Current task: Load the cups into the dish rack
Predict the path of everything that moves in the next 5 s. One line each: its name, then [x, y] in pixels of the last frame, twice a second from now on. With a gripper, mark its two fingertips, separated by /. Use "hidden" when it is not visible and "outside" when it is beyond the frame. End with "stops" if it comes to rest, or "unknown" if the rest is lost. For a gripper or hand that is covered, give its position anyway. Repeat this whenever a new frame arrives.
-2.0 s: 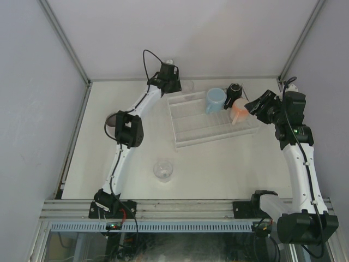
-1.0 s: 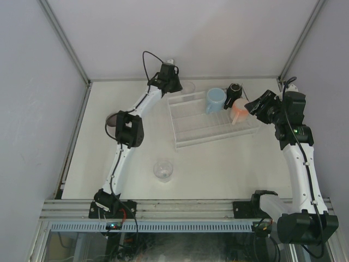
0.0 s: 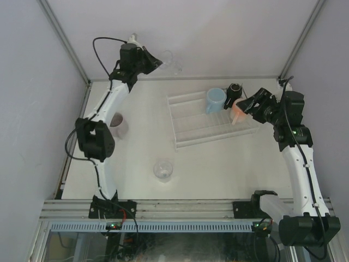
clear glass tumbler: [170, 63] [178, 76] [181, 82] [184, 88] [185, 92] [194, 95] [208, 100] [216, 110] [221, 113] [224, 116] [224, 118]
robot's left gripper: [162, 62]/[162, 62] [173, 89]/[173, 89] [172, 88]/[172, 88] [176, 90]/[176, 90] [178, 94]/[178, 94] [178, 100]/[178, 95] [157, 116]/[162, 110] [142, 127]/[156, 121] [137, 131]/[151, 125] [133, 133]/[147, 127] [127, 132]/[142, 125]
robot's right gripper: [238, 103]/[246, 108] [216, 97]/[221, 102] [206, 98]/[206, 105] [198, 92]/[197, 101] [193, 89]/[192, 97] [196, 91]/[197, 97] [215, 92]/[222, 98] [217, 108]/[228, 111] [221, 112]/[233, 113] [221, 110]/[233, 111] [219, 114]/[233, 114]

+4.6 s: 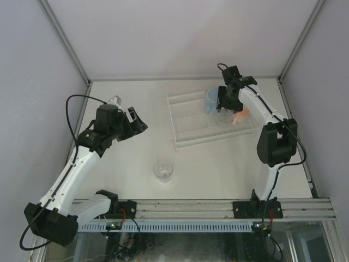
pink mug: hidden hidden [117, 125] [117, 125] [117, 125] [117, 125] [118, 124] [121, 115] [133, 83] [159, 84] [168, 85]
robot's left gripper: [132, 132]/[147, 126] [126, 132]/[141, 125] [109, 132]/[122, 120] [100, 145]/[109, 131] [100, 134]/[107, 123] [103, 132]/[111, 124] [110, 131]/[112, 129] [115, 127]/[115, 127] [129, 91]/[129, 91] [164, 90]/[164, 90] [172, 92]/[171, 92]
robot's right gripper: [221, 111]/[233, 112] [219, 114]/[233, 115] [217, 109]/[233, 110] [221, 94]/[239, 96] [226, 101]/[243, 104] [230, 98]/[247, 102] [230, 95]/[247, 98] [224, 97]/[240, 99] [200, 107]/[210, 112] [181, 105]/[187, 109] [172, 101]/[176, 104]

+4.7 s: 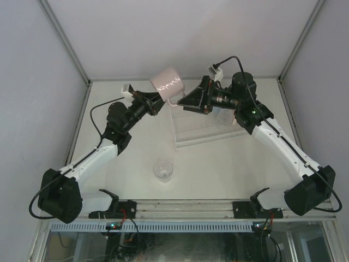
pink mug: [168, 85] [169, 86] [170, 87] [173, 90] [179, 92] [186, 94] [191, 98] [194, 101] [196, 104] stops
robot's left gripper: [169, 92]/[169, 91] [172, 92]/[172, 92] [174, 94]/[174, 94] [174, 103]/[171, 94] [149, 125]/[147, 112] [141, 135]/[141, 122] [138, 138]/[139, 125] [137, 139]/[138, 126] stops
robot's right gripper: [178, 103]/[183, 107] [168, 103]/[170, 106] [168, 102]/[169, 103] [172, 105]/[173, 106] [187, 108]/[189, 109] [187, 105]/[189, 105] [193, 110]/[195, 110] [193, 114]/[195, 115] stops

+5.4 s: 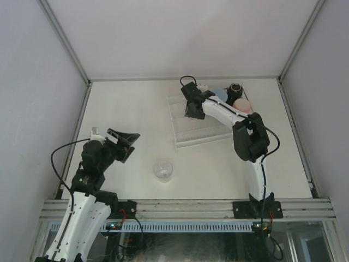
clear glass tumbler: [163, 170] [163, 170] [163, 170] [164, 170] [167, 164] [177, 141] [182, 123] [181, 121] [181, 121] [192, 111] [203, 113]
robot's left gripper: [134, 147]/[139, 134] [133, 164]/[144, 156] [143, 170]/[156, 167] [151, 170]/[162, 169] [158, 170]/[158, 170] [166, 135]/[166, 135] [176, 127]/[176, 127] [177, 128]/[177, 128] [176, 128]/[176, 127] [166, 139]/[168, 127] [154, 141]/[161, 129]
robot's right gripper: [191, 116]/[198, 117] [193, 109]/[201, 110] [207, 111]/[216, 113] [220, 117]/[229, 119] [225, 117]/[233, 120] [203, 127]/[209, 131] [196, 125]/[196, 132] [188, 121]/[187, 129] [185, 120]/[185, 126] [198, 110]/[200, 117] [205, 115]/[215, 119]

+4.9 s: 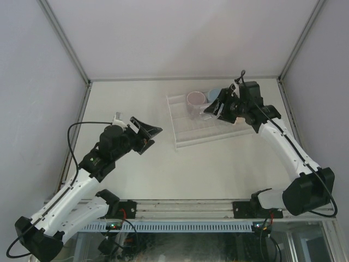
clear glass tumbler: [224, 118] [224, 118] [224, 118] [224, 118] [224, 118] [224, 118] [224, 118] hidden hidden hidden [219, 102]
pink mug: [196, 104] [196, 104] [196, 104] [196, 104] [196, 104] [196, 104] [196, 103] [195, 97] [194, 91] [194, 87] [194, 86]
clear glass tumbler: [203, 112] [207, 117] [207, 117] [206, 120] [206, 120] [207, 120] [207, 120] [204, 113] [202, 107] [201, 103] [201, 103]
white wire dish rack: [212, 116] [212, 116] [212, 116] [212, 116] [212, 116] [212, 116] [211, 115] [210, 109] [208, 104] [208, 99] [208, 99]
light blue mug: [216, 100] [216, 100] hidden hidden hidden hidden [216, 99] [216, 94] [215, 88] [214, 85] [214, 85]
black mug: [233, 94] [233, 94] [233, 94] [233, 94] [233, 94] [233, 94] [233, 94] [233, 90] [232, 85] [232, 82] [232, 82]
orange mug: [240, 110] [240, 110] [240, 110] [240, 110] [240, 110] [240, 110] [240, 110] [239, 106] [237, 101] [236, 98] [236, 98]
robot's left gripper: [154, 140]/[161, 129] [150, 140]/[158, 129] [144, 138]/[153, 127] [143, 140]/[152, 129] [138, 143]/[149, 134] [124, 141]/[139, 131] [137, 140]/[152, 133] [133, 141]/[148, 133] [127, 143]/[142, 134] [125, 143]/[141, 135] [106, 141]/[124, 132]
robot's right gripper: [205, 112]/[215, 116] [204, 116]/[216, 117] [202, 116]/[214, 116] [203, 119]/[215, 118] [200, 117]/[215, 116] [225, 114]/[242, 117] [230, 138]/[235, 139] [214, 143]/[219, 143] [205, 130]/[210, 130] [207, 123]/[214, 122] [210, 127]/[230, 126]

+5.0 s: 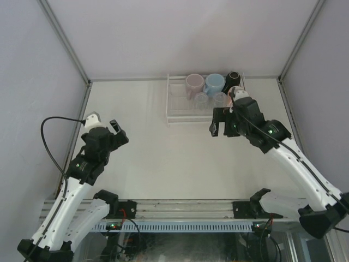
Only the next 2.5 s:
robot's left gripper: [105, 141]/[123, 132] [96, 151]/[116, 145] [91, 153]/[110, 145] stops
robot's right gripper: [211, 128]/[231, 127] [229, 147]/[249, 148] [230, 150]/[250, 150] [241, 146]/[261, 147] stops

